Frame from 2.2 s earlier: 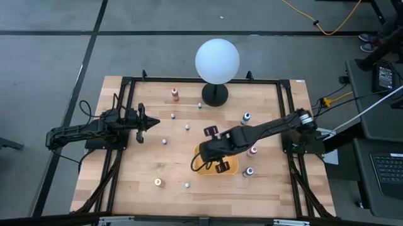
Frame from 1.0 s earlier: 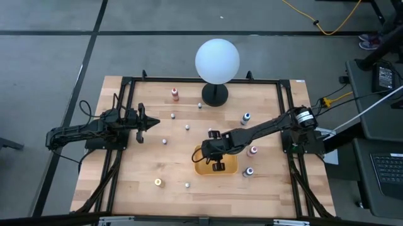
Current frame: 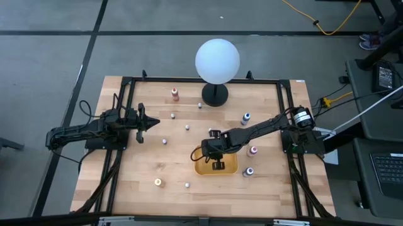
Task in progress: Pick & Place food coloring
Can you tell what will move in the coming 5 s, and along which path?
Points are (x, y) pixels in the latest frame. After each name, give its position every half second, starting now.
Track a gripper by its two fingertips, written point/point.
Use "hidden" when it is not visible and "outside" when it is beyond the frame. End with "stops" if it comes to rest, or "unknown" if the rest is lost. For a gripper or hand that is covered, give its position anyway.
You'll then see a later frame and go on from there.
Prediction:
robot's right gripper: (210, 154)/(210, 152) (210, 155)/(210, 151) (210, 155)/(210, 151) (205, 161)/(204, 154) (197, 184)/(194, 176) (188, 189)/(184, 182) (189, 186)/(185, 180) (188, 184)/(184, 178) (189, 186)/(185, 179) (190, 190)/(186, 184) (189, 190)/(185, 184)

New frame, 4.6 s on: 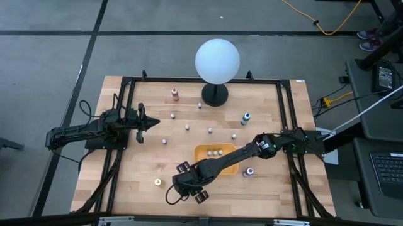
robot's right gripper: (189, 190)/(186, 184) (188, 189)/(185, 183) (189, 190)/(185, 184) (187, 188)/(186, 185) (186, 187)/(185, 185) (184, 184)/(182, 182) (200, 173)/(199, 171) (211, 167)/(210, 164) (217, 161)/(216, 158) (222, 160)/(222, 158) (220, 158)/(220, 155)

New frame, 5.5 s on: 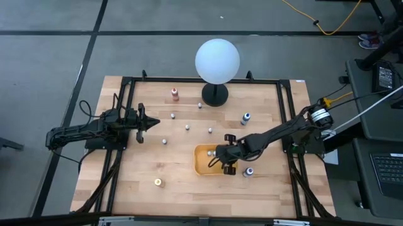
robot's right gripper: (221, 158)/(221, 156) (221, 158)/(222, 156) (222, 159)/(222, 154) (221, 160)/(221, 155) (212, 157)/(212, 152) (199, 139)/(198, 134) (188, 130)/(188, 124) (188, 127)/(187, 119) (187, 130)/(187, 121) (188, 130)/(187, 123) (187, 131)/(187, 129)

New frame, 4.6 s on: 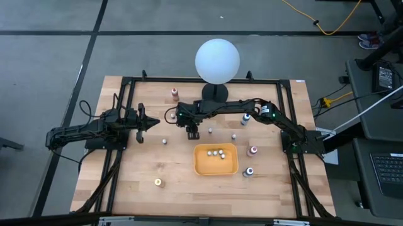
robot's right gripper: (187, 130)/(187, 125) (188, 134)/(188, 131) (189, 148)/(187, 146) (202, 163)/(201, 160) (215, 174)/(214, 172) (213, 162)/(213, 160) stops

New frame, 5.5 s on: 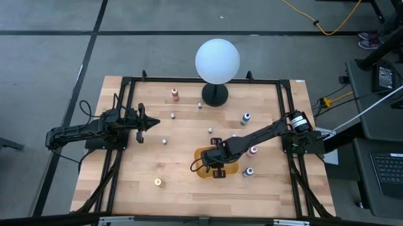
robot's right gripper: (212, 163)/(212, 159) (209, 159)/(209, 154) (202, 160)/(201, 155) (215, 145)/(214, 140) (224, 135)/(223, 129) (214, 128)/(212, 119) (209, 132)/(207, 124) (211, 135)/(209, 127) (210, 134)/(209, 129) (209, 128)/(209, 125) (213, 141)/(212, 138)

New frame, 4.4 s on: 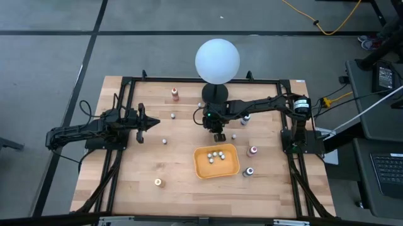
robot's right gripper: (210, 131)/(209, 129) (211, 134)/(211, 132) (215, 159)/(214, 156) (218, 162)/(218, 159) (216, 160)/(216, 157) (215, 161)/(215, 158) (216, 161)/(216, 158) (216, 162)/(216, 158) (216, 162)/(216, 157) (216, 162)/(216, 156) (213, 152)/(212, 145)

